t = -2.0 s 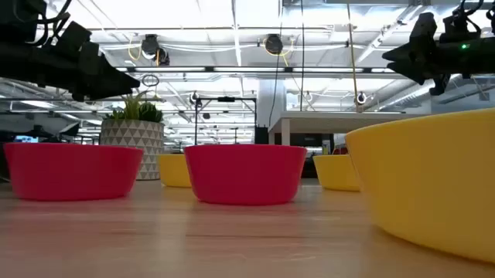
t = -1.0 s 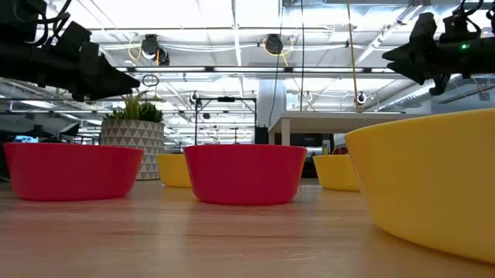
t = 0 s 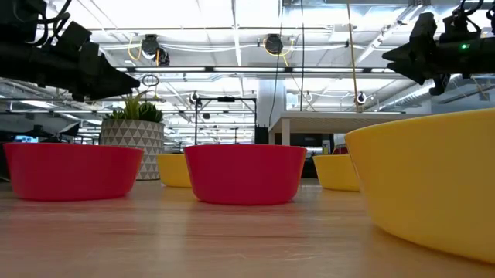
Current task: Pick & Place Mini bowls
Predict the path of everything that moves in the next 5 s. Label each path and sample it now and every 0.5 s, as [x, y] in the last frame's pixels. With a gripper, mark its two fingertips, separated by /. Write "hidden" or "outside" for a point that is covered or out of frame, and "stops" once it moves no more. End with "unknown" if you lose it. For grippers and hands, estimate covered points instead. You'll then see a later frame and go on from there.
robot's right gripper: [384, 59]/[389, 67] [384, 59]/[389, 67] [384, 59]/[389, 67] [384, 59]/[389, 67] [384, 59]/[389, 67] [380, 62]/[383, 71] [377, 66]/[374, 78] [381, 44]/[376, 57] [380, 45]/[376, 58] [380, 45]/[376, 59] [373, 39]/[368, 52]

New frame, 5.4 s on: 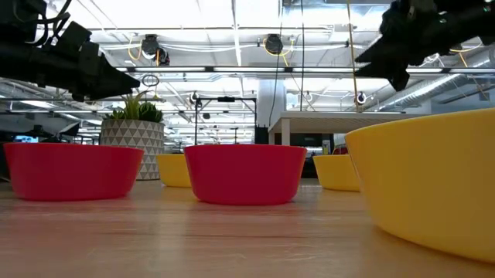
robot's right gripper: [357, 62]/[356, 73] [433, 98]/[434, 115] [460, 103]/[456, 121] [401, 15]/[384, 45] [381, 69]/[379, 81] [446, 124]/[456, 130] [449, 137]/[462, 141] [458, 161]/[464, 161] [459, 144]/[459, 144] [358, 18]/[358, 18] [341, 46]/[341, 46]

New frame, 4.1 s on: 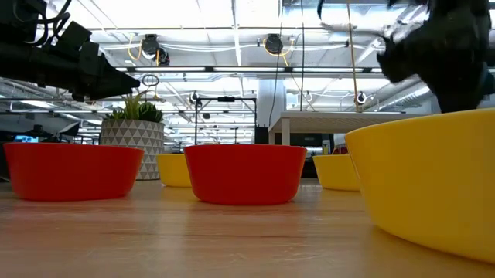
dark glazed mini bowl: hidden hidden [351, 68] [365, 86] [380, 105] [378, 106] [375, 108] [373, 109] [371, 109] stops
robot's right gripper: [449, 128]/[449, 129] [346, 3]/[346, 3] [345, 53]/[345, 53] [364, 89]/[364, 89] [370, 101]/[370, 101] [367, 101]/[367, 101] [371, 107]/[371, 107] [362, 107]/[362, 107] [359, 108]/[363, 106] [361, 79]/[366, 78] [345, 17]/[348, 23]

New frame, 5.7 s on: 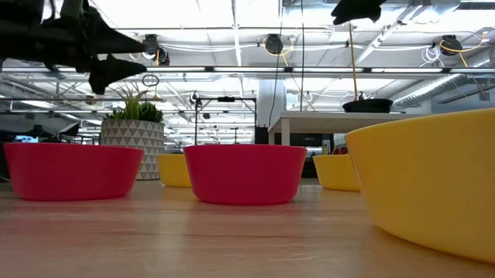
dark glazed mini bowl: hidden hidden hidden hidden [73, 116] [135, 87] [215, 73] [243, 66] [251, 54] [256, 59] [259, 70]
robot's left gripper: [149, 69]/[147, 50] [84, 108]/[75, 83] [12, 158]/[7, 156] outside [29, 138]/[29, 138] [133, 79]/[132, 78] [215, 72]/[214, 70] [233, 51]/[230, 49] [233, 43]/[229, 41] [239, 39]/[232, 37] [262, 16]/[254, 9]
robot's right gripper: [332, 17]/[334, 23] [329, 25]/[331, 31] [330, 43]/[332, 48] [326, 43]/[328, 48] [325, 42]/[327, 47] [301, 27]/[299, 35] [281, 35]/[275, 44] [275, 25]/[258, 42] [293, 10]/[268, 31] [281, 6]/[279, 8] [278, 11]/[278, 11]

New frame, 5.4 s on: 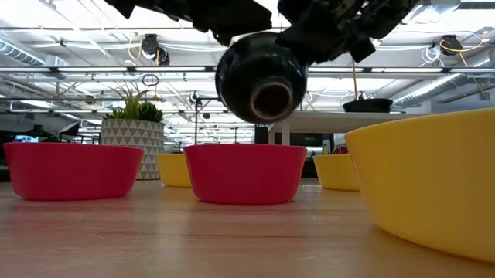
dark glazed mini bowl: [261, 78] [275, 85] [329, 56] [361, 81] [368, 93] [368, 96] [369, 97] [369, 99] stops
robot's left gripper: [272, 22]/[269, 15] [267, 9]/outside outside [251, 1]/outside [250, 7]/outside [248, 13]/outside [247, 16]/outside [247, 16]/outside [220, 77]/[225, 68] [231, 132]/[242, 130] [224, 165]/[235, 166]
robot's right gripper: [280, 35]/[280, 35] [285, 49]/[285, 49] [323, 42]/[323, 42] [352, 72]/[352, 72] [351, 88]/[351, 88] [351, 91]/[351, 90] [352, 92]/[352, 92] [351, 91]/[352, 91] [341, 84]/[345, 82] [336, 81]/[341, 80] [335, 80]/[340, 79]

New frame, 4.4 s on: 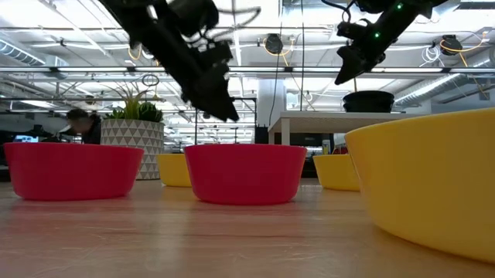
dark glazed mini bowl: hidden hidden hidden hidden [248, 82] [261, 46] [265, 39] [272, 36] [280, 36] [324, 37] [356, 56]
robot's left gripper: [229, 121]/[239, 120] [225, 161]/[237, 161] [227, 168]/[232, 168] [244, 129]/[244, 129] [253, 64]/[252, 63] [256, 15]/[254, 12] outside outside outside outside [246, 58]/[251, 41]
robot's right gripper: [337, 82]/[341, 80] [335, 80]/[340, 79] [335, 80]/[340, 79] [334, 80]/[338, 78] [319, 19]/[313, 27] outside [304, 5]/[284, 23] outside outside [329, 27]/[329, 27] [350, 48]/[350, 48]

